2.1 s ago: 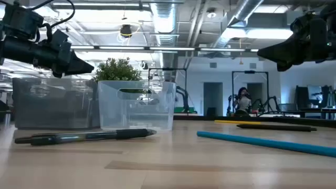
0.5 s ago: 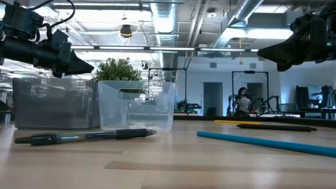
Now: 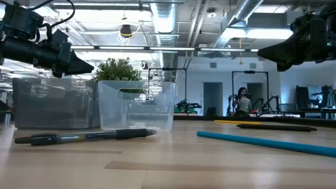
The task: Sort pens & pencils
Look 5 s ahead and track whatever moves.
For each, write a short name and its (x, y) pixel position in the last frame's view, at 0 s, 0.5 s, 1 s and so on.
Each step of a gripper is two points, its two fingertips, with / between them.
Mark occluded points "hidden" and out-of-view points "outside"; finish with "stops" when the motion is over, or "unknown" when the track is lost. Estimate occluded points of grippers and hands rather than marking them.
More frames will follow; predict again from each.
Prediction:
robot's right gripper: (258, 53)/(257, 54) (258, 53)/(257, 54) (258, 53)/(257, 54) (258, 53)/(257, 54) (258, 53)/(257, 54) (258, 55)/(257, 55) (257, 54)/(257, 55) (258, 52)/(256, 57) (260, 52)/(256, 61) (258, 50)/(257, 61) (262, 73)/(263, 83)

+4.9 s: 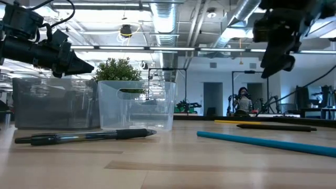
robot's right gripper: (262, 68)/(263, 79) (270, 99)/(273, 105) (283, 128)/(285, 129) (284, 131)/(286, 131) (283, 130)/(285, 131) (303, 133)/(297, 131) (302, 133)/(298, 132) (299, 133)/(296, 132) (304, 139)/(301, 137) (303, 137)/(301, 136) (301, 138)/(300, 138)

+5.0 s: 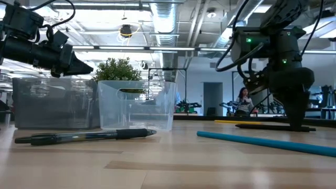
black pen: (276, 128) (256, 120) (221, 97) (178, 61) (155, 57) (149, 89) (157, 106) (161, 108) (160, 107) (154, 116) (148, 123)
clear plastic bin: (137, 106) (137, 106) (137, 106) (137, 106) (137, 106) (149, 106) (169, 106) (173, 106) (172, 106) (169, 106) (164, 106)
robot's right gripper: (301, 138)/(300, 138) (277, 129)/(277, 129) (239, 104)/(240, 105) (181, 62)/(182, 65) (159, 70)/(161, 73) (147, 95)/(150, 100) (160, 109)/(164, 113) (166, 113)/(171, 117) (166, 112)/(171, 117) (157, 102)/(167, 115) (140, 80)/(150, 98)

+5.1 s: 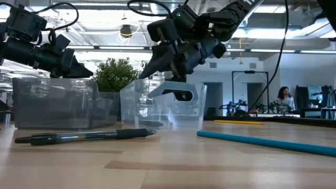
robot's right gripper: (139, 77)/(148, 95) (149, 19)/(151, 37) (193, 12)/(194, 23) (228, 31)/(232, 41) (297, 32)/(313, 39) outside outside outside outside outside outside

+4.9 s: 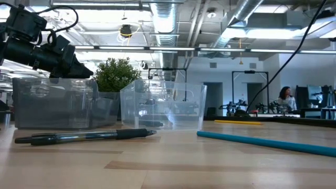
clear-barreled pen: hidden hidden hidden hidden hidden hidden hidden hidden hidden (324, 132) (311, 130)
robot's right gripper: outside outside outside outside outside outside outside outside (331, 143)/outside (311, 141)/(330, 142) (302, 139)/(319, 140)

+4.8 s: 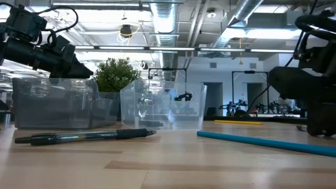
clear-barreled pen: (316, 131) (303, 129) (298, 130) stops
robot's right gripper: (308, 140)/(325, 141) (301, 138)/(318, 140) (275, 100)/(289, 99) (246, 64)/(247, 61) (210, 52)/(209, 54) (232, 44)/(231, 46) (265, 65)/(262, 69) (280, 82)/(265, 85) (273, 94)/(258, 97) (304, 122)/(276, 122) (307, 129)/(275, 126)

